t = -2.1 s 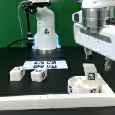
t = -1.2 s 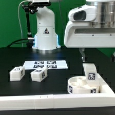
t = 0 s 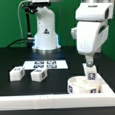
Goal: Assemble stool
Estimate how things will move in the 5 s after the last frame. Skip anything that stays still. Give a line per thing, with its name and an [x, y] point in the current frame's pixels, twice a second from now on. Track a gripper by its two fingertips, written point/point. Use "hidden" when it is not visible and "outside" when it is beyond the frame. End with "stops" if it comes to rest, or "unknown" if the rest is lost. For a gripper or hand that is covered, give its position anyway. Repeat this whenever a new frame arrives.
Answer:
white stool leg: [91, 75] [91, 75] [91, 75] [91, 75] [90, 75] [90, 75] [90, 74] [91, 74] [92, 75] [93, 75] [94, 76]
gripper: [91, 65]/[96, 59] [91, 67]/[92, 60] [90, 70]/[90, 63] [93, 73]/[93, 66] [93, 72]/[92, 68] [90, 71]/[94, 68] [87, 70]/[96, 68] [87, 70]/[98, 69] [87, 69]/[98, 70] [87, 70]/[97, 72] [89, 70]/[97, 73]

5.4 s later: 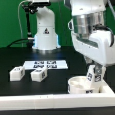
gripper: [91, 69]/[97, 73] [94, 69]/[97, 73] [94, 63]/[101, 69] [94, 64]/[106, 70] [95, 63]/outside [93, 64]/outside [94, 65]/[114, 62] [94, 67]/[110, 62] [95, 69]/[105, 63] [97, 68]/[98, 63] [97, 70]/[97, 65]

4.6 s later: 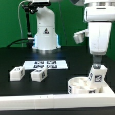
white stool leg: [97, 77] [97, 77] [97, 77] [97, 77] [95, 78] [93, 78] [92, 78] [87, 79] [84, 79] stops
gripper: [97, 68]/[97, 63] [97, 70]/[96, 65] [96, 74]/[95, 69] [94, 72]/[95, 69] [92, 72]/[96, 69] [90, 72]/[98, 70] [86, 72]/[97, 71] [82, 72]/[94, 72] [78, 72]/[92, 73] [66, 65]/[88, 65] [50, 65]/[72, 65]

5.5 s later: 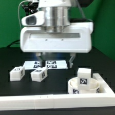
gripper: [42, 67]/[63, 68] [17, 71]/[38, 72] [19, 72]/[38, 72] [22, 70]/[41, 70] [23, 70]/[42, 70] [23, 71]/[41, 72] [23, 72]/[40, 74] [23, 73]/[40, 74] [26, 74]/[43, 76] [31, 76]/[41, 77] [31, 76]/[40, 77]

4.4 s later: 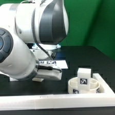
white stool leg: [39, 74] [40, 73] [41, 70] [49, 59] [50, 57] [59, 55] [70, 54] [79, 54] [84, 54] [91, 56] [95, 58]
gripper: [30, 76]/[41, 77] [31, 76]/[40, 77] [33, 72]/[42, 73] [41, 58]/[50, 59] [43, 56]/[52, 57] [54, 51]/[63, 52] [63, 48]/[73, 48] [77, 44]/[88, 44] [80, 44]/[91, 44] [82, 44]/[94, 44] [90, 46]/[101, 45]

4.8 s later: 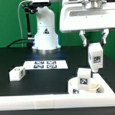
white stool leg: [96, 57] [95, 58] [97, 60] [97, 62] [95, 64] [93, 66] [94, 67] [93, 69] [93, 70] stops
gripper: [89, 45]/[100, 45] [90, 46]/[101, 45] [89, 48]/[99, 47] [90, 50]/[101, 50] [88, 51]/[98, 51] [86, 52]/[96, 52] [88, 54]/[98, 54] [87, 57]/[97, 57] [87, 58]/[97, 57] [83, 58]/[101, 58] [82, 57]/[101, 56]

